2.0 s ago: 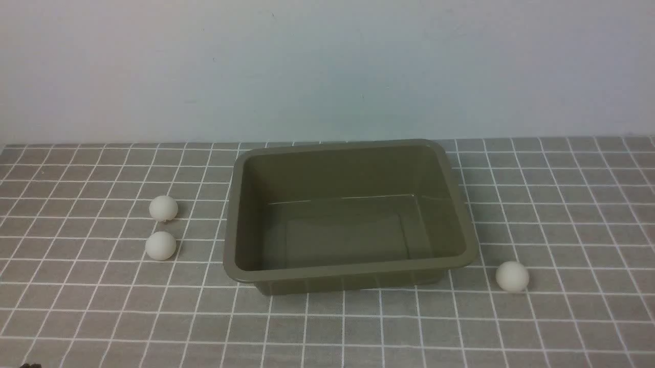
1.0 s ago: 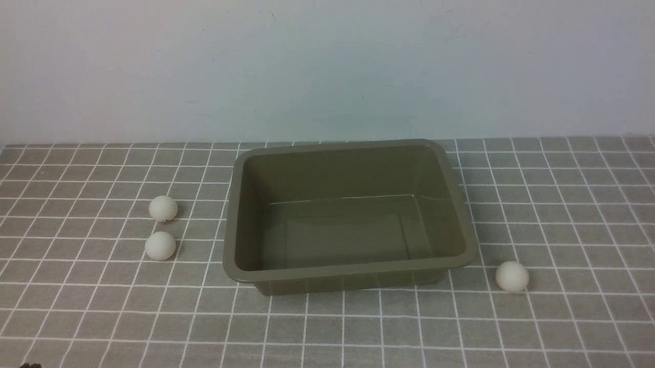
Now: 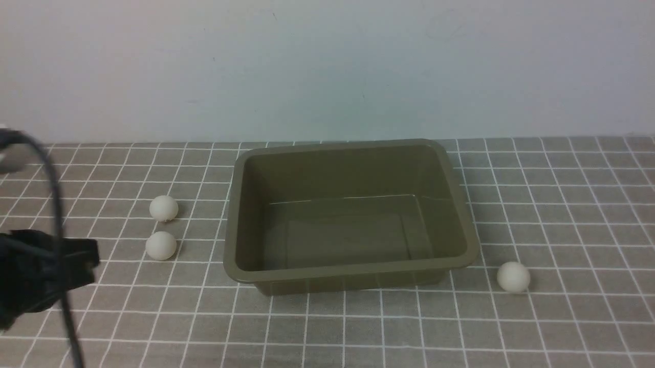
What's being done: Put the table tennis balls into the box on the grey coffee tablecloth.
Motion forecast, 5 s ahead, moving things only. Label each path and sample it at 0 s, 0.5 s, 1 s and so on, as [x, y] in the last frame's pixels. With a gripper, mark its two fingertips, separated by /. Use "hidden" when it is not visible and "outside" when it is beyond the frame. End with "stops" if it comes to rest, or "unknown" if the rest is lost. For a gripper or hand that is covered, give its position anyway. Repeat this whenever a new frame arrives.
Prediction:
white table tennis ball: [161, 245] [161, 245] [161, 245] [192, 247] [245, 251] [298, 254] [342, 246] [371, 243] [367, 250] [353, 250] [337, 245]
white table tennis ball: [513, 277] [513, 277] [513, 277] [514, 277] [517, 276] [520, 276] [498, 190] [401, 211] [404, 194] stops
white table tennis ball: [164, 209] [164, 209] hidden hidden hidden [164, 209] [164, 209] [164, 209] [169, 188] [215, 125] [325, 217]
robot's left gripper: [90, 252]/[90, 252] [150, 232]/[150, 232] [144, 228]/[172, 229] [151, 246]/[176, 246] [228, 173]/[254, 174] [266, 198]/[305, 204] [113, 163]/[115, 163] [131, 197]/[172, 195] [159, 211]/[181, 210] [242, 110]/[265, 113] [285, 158]/[323, 172]
robot's right gripper: outside outside outside outside [528, 258]/[559, 254] [497, 276]/[525, 274] [462, 163]/[491, 160] [425, 128]/[468, 117] [652, 6]/outside outside outside

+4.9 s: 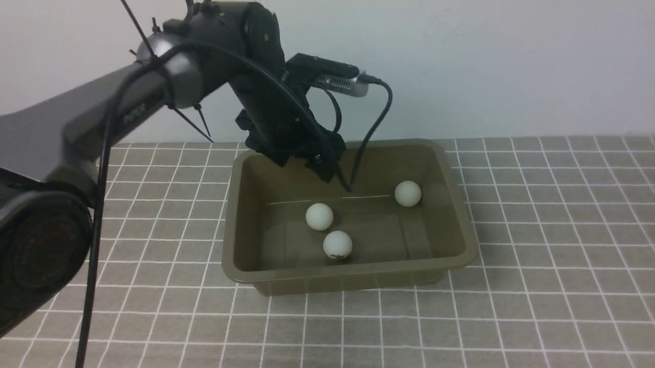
white table tennis ball: [319, 217] [365, 219] [403, 224] [415, 229] [412, 223] stops
robot's left gripper: [290, 162]/[329, 176] [234, 39]/[234, 39] [137, 152]/[137, 152] [127, 270]/[127, 270] [57, 273]/[57, 273] outside stops

